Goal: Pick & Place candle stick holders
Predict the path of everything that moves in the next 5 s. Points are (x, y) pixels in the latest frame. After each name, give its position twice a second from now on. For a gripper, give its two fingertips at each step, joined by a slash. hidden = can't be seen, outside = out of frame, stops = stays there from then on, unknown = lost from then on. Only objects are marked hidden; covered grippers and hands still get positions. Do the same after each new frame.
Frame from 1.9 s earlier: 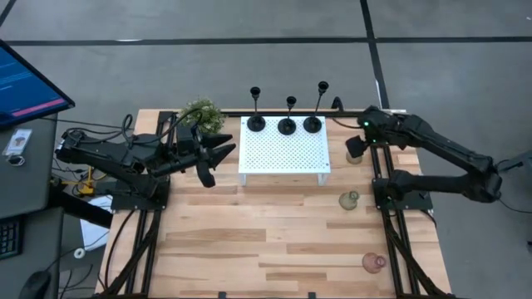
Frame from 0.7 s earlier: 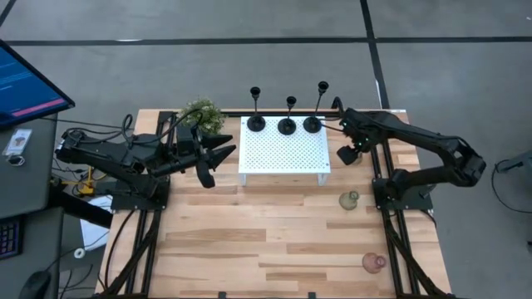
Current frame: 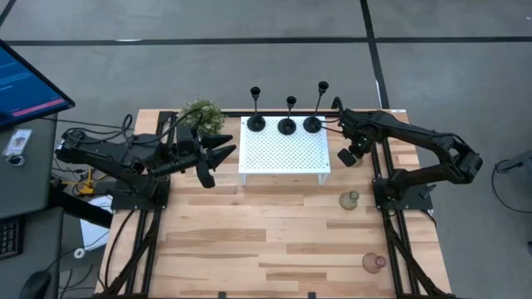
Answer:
gray glass candle holder: (356, 155) hidden hidden hidden hidden (309, 145) hidden hidden hidden hidden hidden
robot's left gripper: (232, 137)/(235, 146) (232, 137)/(234, 146) (232, 137)/(234, 146) (232, 137)/(234, 146) (232, 137)/(234, 145) (232, 137)/(234, 145) (229, 138)/(231, 147) (210, 128)/(211, 137) (182, 120)/(182, 120) (189, 142)/(189, 142) (198, 157)/(198, 158)
robot's right gripper: (355, 154)/(356, 153) (361, 154)/(361, 154) (364, 149)/(365, 149) (367, 136)/(367, 136) (352, 125)/(352, 125) (307, 137)/(307, 137) (274, 137)/(274, 137) (262, 135)/(262, 135) (261, 133)/(261, 133) (260, 130)/(260, 130) (259, 135)/(259, 135)

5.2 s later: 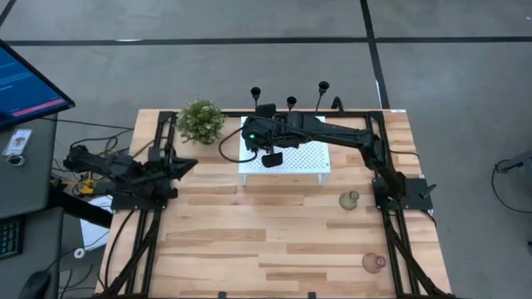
robot's left gripper: (201, 162)/(201, 162) (203, 173)/(203, 173) (206, 178)/(206, 178) stops
robot's right gripper: (261, 134)/(261, 134) (261, 135)/(261, 135) (258, 140)/(258, 140) (253, 139)/(253, 139) (252, 136)/(252, 136) (250, 137)/(250, 135) (250, 137)/(249, 133) (251, 142)/(250, 130) (267, 138)/(268, 125) (324, 163)/(327, 154) (372, 213)/(377, 205)

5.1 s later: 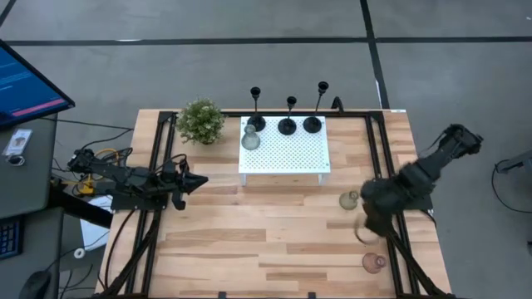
green glass candle holder: (349, 200) (349, 200) (349, 200) (348, 201) (346, 203) (346, 201) (344, 197) (333, 181) (308, 155) hidden hidden
robot's right gripper: (378, 220)/(382, 212) (358, 208)/(360, 199) (355, 204)/(355, 195) (352, 206)/(352, 197) (351, 207)/(351, 201) (351, 204)/(351, 203) (352, 196)/(352, 196) (344, 172)/(344, 172) (306, 146)/(306, 146) (287, 136)/(287, 136) (288, 135)/(288, 135)

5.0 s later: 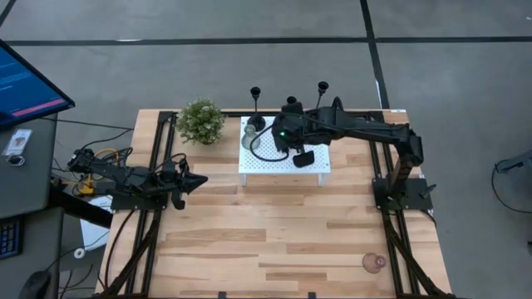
robot's right gripper: (288, 135)/(288, 135) (287, 135)/(287, 135) (287, 136)/(287, 136) (287, 139)/(286, 137) (287, 144)/(285, 135) (317, 159)/(318, 143) (372, 229)/(376, 219) (390, 284)/(394, 268) (383, 285)/(385, 268) (384, 280)/(385, 264) (381, 277)/(382, 263)

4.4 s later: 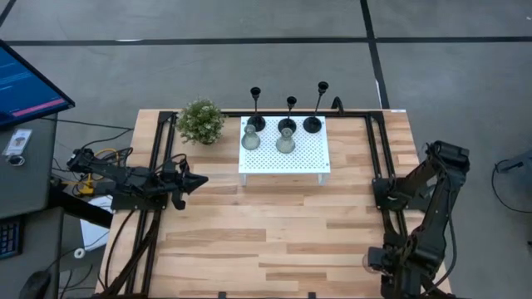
pink glass candle holder: (374, 262) (373, 261) (372, 260) (357, 244) (341, 216) (324, 169) (318, 154) (314, 148) (311, 143) stops
robot's right gripper: (385, 280)/(385, 264) (382, 278)/(382, 263) (377, 264)/(377, 263) (365, 250)/(365, 250) (350, 218)/(350, 218) (333, 162)/(333, 162) (320, 139)/(320, 139) (313, 137)/(313, 137) (314, 138)/(314, 136) (315, 141)/(315, 138) (328, 136)/(330, 124)

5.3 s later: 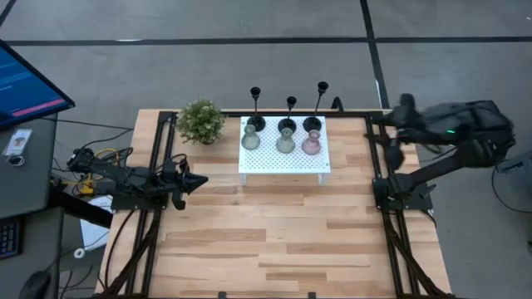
robot's right gripper: (361, 135)/(365, 123) (351, 162)/(353, 153) (363, 178)/(360, 170) (356, 201)/(354, 197) (346, 206)/(346, 205) stops

